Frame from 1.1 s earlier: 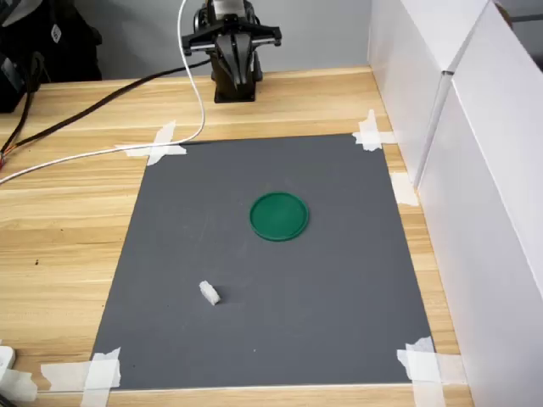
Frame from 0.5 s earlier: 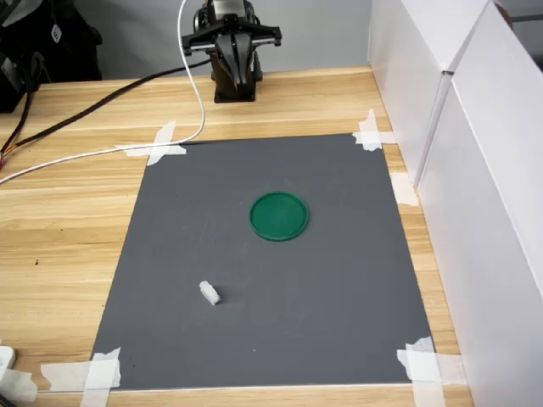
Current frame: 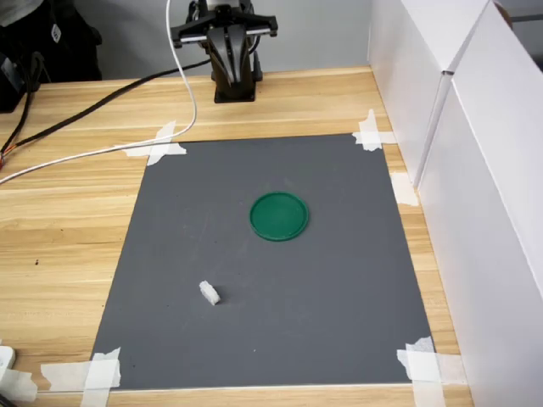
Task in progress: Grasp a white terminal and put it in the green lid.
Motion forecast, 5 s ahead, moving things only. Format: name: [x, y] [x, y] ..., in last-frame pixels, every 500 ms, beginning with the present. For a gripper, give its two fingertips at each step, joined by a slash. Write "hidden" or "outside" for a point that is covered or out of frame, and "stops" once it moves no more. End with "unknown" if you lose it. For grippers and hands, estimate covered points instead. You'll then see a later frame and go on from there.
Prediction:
gripper: [235, 91]/[235, 91] [227, 95]/[227, 95] [219, 140]/[219, 140] [173, 187]/[173, 187] [194, 217]/[148, 245] [227, 215]/[180, 259] [220, 256]/[173, 298] [223, 271]/[178, 310] [219, 277]/[187, 307] [200, 297]/[193, 302] [223, 217]/[215, 223]

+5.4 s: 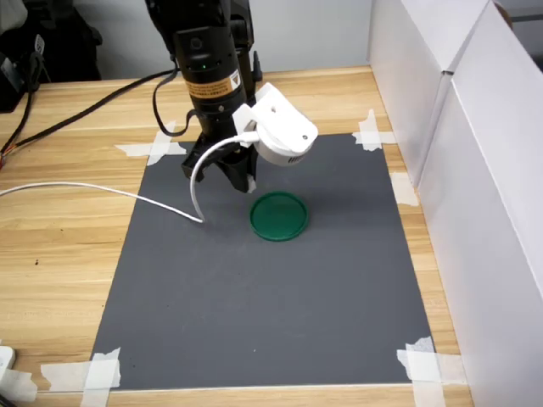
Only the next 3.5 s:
white terminal: [248, 181] [268, 190] hidden [264, 212] stops
gripper: [237, 183]/[232, 188] [268, 188]/[264, 193] [268, 205]/[258, 219] [295, 201]/[266, 228] [256, 108]/[255, 108] [154, 2]/[154, 2] [179, 61]/[179, 61] [187, 76]/[187, 76]

